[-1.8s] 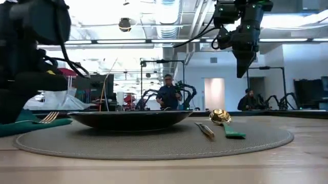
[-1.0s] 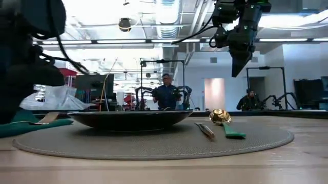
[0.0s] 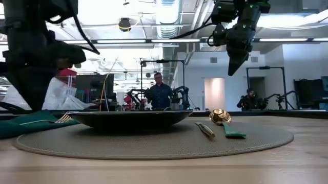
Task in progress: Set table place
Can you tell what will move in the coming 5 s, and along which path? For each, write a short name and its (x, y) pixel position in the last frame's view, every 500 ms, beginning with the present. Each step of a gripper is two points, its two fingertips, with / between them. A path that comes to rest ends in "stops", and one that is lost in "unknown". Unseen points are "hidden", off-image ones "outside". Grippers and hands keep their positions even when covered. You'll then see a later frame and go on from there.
tall green drinking glass: hidden hidden hidden hidden hidden hidden hidden (253, 74) (214, 88) (223, 77) (232, 65)
left gripper: (35, 111)/(39, 110) (75, 58)/(78, 57) (81, 59)/(84, 57) (84, 59)/(87, 57) (87, 59)/(90, 58) (91, 60)/(94, 58) (89, 62)/(92, 60) (77, 71)/(80, 68) (78, 73)/(81, 70) (80, 74)/(83, 72) (83, 76)/(86, 74)
right gripper: (229, 76)/(232, 76) (288, 55)/(290, 55) outside outside outside outside outside (256, 57)/(260, 57) (217, 76)/(221, 74) (225, 67)/(228, 66) (232, 58)/(235, 58)

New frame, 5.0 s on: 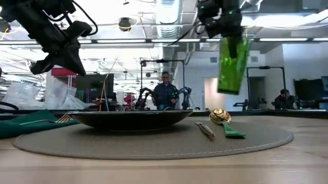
tall green drinking glass: (232, 65) (221, 77) (213, 87) (218, 90) (221, 91) stops
left gripper: (83, 76)/(86, 74) (83, 76)/(86, 74) (83, 76)/(86, 74) (83, 76)/(86, 74) (83, 76)/(86, 74) (91, 64)/(93, 62) (101, 48)/(102, 47) (96, 55)/(97, 53) (93, 55)/(94, 54) (92, 61)/(93, 59) (92, 63)/(93, 62)
right gripper: (232, 58)/(235, 58) (221, 69)/(224, 68) (213, 78)/(216, 76) (215, 80)/(218, 78) (215, 81)/(219, 79) (212, 71)/(215, 68) (219, 53)/(222, 49) (248, 46)/(252, 37) (259, 49)/(265, 40) (258, 53)/(262, 44) (257, 54)/(259, 46)

